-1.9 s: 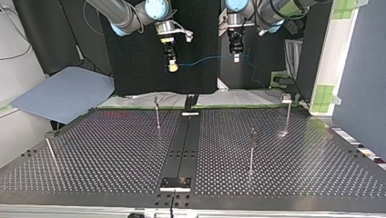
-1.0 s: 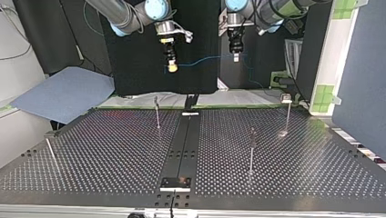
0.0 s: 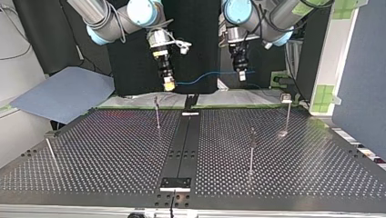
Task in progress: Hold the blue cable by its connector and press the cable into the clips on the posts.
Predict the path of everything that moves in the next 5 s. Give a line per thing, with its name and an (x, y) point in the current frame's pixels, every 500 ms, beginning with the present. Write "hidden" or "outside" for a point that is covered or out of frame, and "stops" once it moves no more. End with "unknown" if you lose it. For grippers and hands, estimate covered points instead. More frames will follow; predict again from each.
blue cable: (221, 73) (224, 81) (229, 89) (234, 98) (239, 107) (243, 112) (247, 117) (247, 123) (251, 125) (252, 129) (251, 131)
robot's left gripper: (243, 79) (250, 88) (258, 93) (261, 105) (266, 110) (265, 120) (267, 123) (265, 130) (269, 133) (271, 140) (273, 147)
robot's right gripper: (170, 85) (176, 90) (183, 98) (192, 108) (195, 122) (194, 126) (199, 130) (198, 135) (202, 131) (203, 135) (201, 136)

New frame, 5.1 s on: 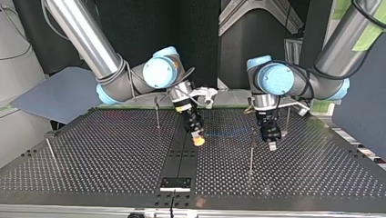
robot's left gripper: (273, 149) (276, 156) (278, 158) (276, 157) (274, 139) (272, 127) (268, 126) (261, 122) (260, 122) (250, 122) (235, 128)
robot's right gripper: (200, 137) (194, 142) (193, 142) (193, 142) (193, 141) (193, 141) (194, 139) (193, 139) (192, 139) (186, 142) (184, 142)

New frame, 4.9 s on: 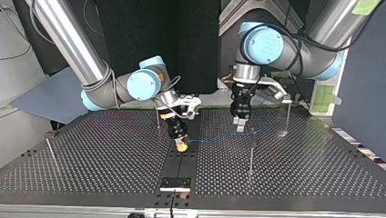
blue cable: (244, 132) (244, 132) (244, 132) (244, 132) (244, 132) (244, 132) (243, 132) (240, 130) (238, 127) (235, 123) (232, 120)
robot's left gripper: (239, 126) (233, 135) (241, 138) (238, 142) (237, 142) (241, 143) (238, 144) (228, 136) (218, 127) (212, 118) (206, 108)
robot's right gripper: (184, 143) (183, 142) (184, 141) (185, 141) (184, 142) (184, 142) (182, 139) (174, 125) (171, 112) (166, 99) (163, 94)

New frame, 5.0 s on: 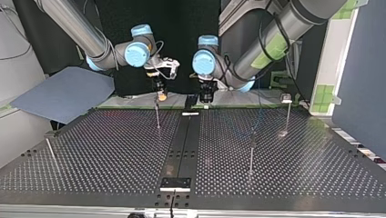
blue cable: (232, 120) (230, 117) (228, 114) (222, 113) (220, 114) (218, 113) (216, 113) (215, 115) (216, 115) (214, 117) (213, 118)
robot's left gripper: (206, 108) (199, 101) (189, 98) (186, 92) (174, 93) (172, 93) (168, 92) (163, 100) (165, 98) (165, 103) (167, 106)
robot's right gripper: (163, 94) (157, 87) (148, 88) (142, 89) (139, 92) (133, 93) (130, 97) (127, 100) (125, 100) stops

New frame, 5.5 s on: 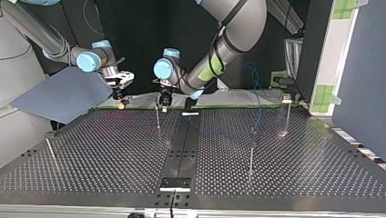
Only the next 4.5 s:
robot's left gripper: (165, 111) (167, 116) (167, 121) (171, 121) (170, 119) (172, 112) (159, 100) (156, 92) (156, 97) (160, 97)
robot's right gripper: (124, 103) (123, 107) (121, 112) stops

